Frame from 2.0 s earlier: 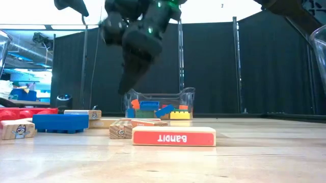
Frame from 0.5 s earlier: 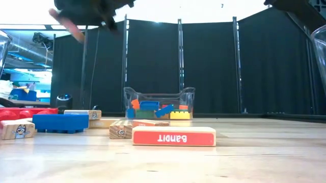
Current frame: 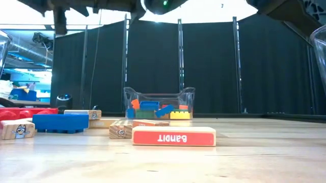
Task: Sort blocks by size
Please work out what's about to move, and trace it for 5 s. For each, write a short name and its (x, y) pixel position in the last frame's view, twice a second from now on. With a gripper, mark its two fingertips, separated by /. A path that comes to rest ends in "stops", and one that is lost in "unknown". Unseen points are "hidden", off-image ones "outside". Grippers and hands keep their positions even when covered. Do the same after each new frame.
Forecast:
wooden block with orange label: (150, 125) (150, 125) (150, 125) (150, 125) (150, 125) (150, 125) (150, 125) (149, 117) (148, 97) (147, 78) hidden
robot's right gripper: outside outside outside outside outside outside/(241, 0) (164, 58)/(174, 67) (136, 103)/(152, 107) (148, 129)/(162, 128) (152, 114)/(160, 115) (141, 31)/(147, 37)

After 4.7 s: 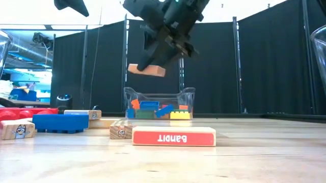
wooden block with blue label: (83, 115) (83, 115) (83, 115) (83, 115) (83, 115) (83, 115) (83, 115) (83, 115) (84, 115) (82, 94) (79, 73)
wooden block with blue Bluey label: hidden hidden hidden hidden hidden hidden hidden hidden (76, 124) (81, 123) (86, 123)
robot's right gripper: (141, 67)/(148, 71) (120, 1)/(126, 10) outside outside outside outside/(29, 10) (70, 50)/(85, 59) (67, 76)/(92, 84) (71, 114)/(96, 114) (84, 114)/(93, 115) (60, 56)/(69, 61)

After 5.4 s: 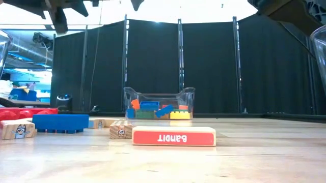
wooden block with yellow label: (108, 123) (108, 123) (108, 123) (107, 123) (106, 123) (104, 123) (104, 123) (106, 123) (106, 109) (66, 41) hidden
wooden block with blue Bluey label: (86, 123) (86, 123) (86, 123) (84, 123) (79, 123) (76, 123) (76, 123) (76, 123) hidden hidden hidden
robot's right gripper: outside outside outside (102, 77)/(112, 80) (116, 120)/(127, 120) (121, 113)/(131, 116) (103, 90)/(119, 95) (97, 109)/(116, 112) (105, 124)/(116, 124) (100, 76)/(109, 79) outside

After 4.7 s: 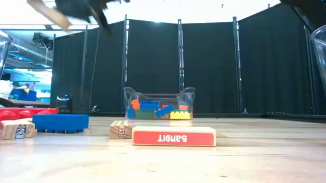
large blue toy brick: (61, 123) (61, 123) (61, 123) (61, 123) (61, 123) (61, 123) (61, 123) (63, 123) (81, 110) (121, 74) (146, 97)
robot's right gripper: outside/(45, 9) outside outside outside/(17, 25) (62, 63)/(74, 72) (40, 75)/(70, 91) (47, 100)/(77, 110) (55, 118)/(80, 123) (75, 115)/(88, 116) (134, 67)/(140, 67) (162, 78)/(169, 80)

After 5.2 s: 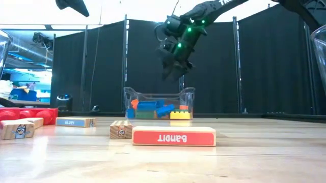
striped wooden block with cartoon dog: (121, 130) (121, 130) (132, 127) (158, 121) (145, 85) (70, 6) hidden hidden hidden hidden hidden
robot's right gripper: (163, 77)/(171, 79) (130, 62)/(144, 67) (112, 123)/(134, 126) (141, 141)/(148, 141) (144, 70)/(148, 71) outside outside outside outside/(88, 9) (161, 55)/(159, 65) (157, 90)/(157, 101)

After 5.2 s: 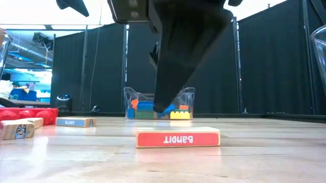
wooden block with red Bandit label: (178, 137) (176, 135) (107, 83) hidden hidden hidden hidden hidden hidden hidden hidden
wooden block with blue Bluey label: (76, 122) (76, 122) (76, 122) (76, 122) (76, 122) (76, 122) (76, 122) (76, 122) (82, 121) (84, 120) (85, 120)
robot's right gripper: (160, 95)/(158, 104) (179, 142)/(178, 137) (111, 93)/(117, 95) outside outside outside (47, 57)/(61, 68) (69, 102)/(80, 103) (78, 123)/(90, 123) (87, 129)/(93, 128) (57, 55)/(66, 61)

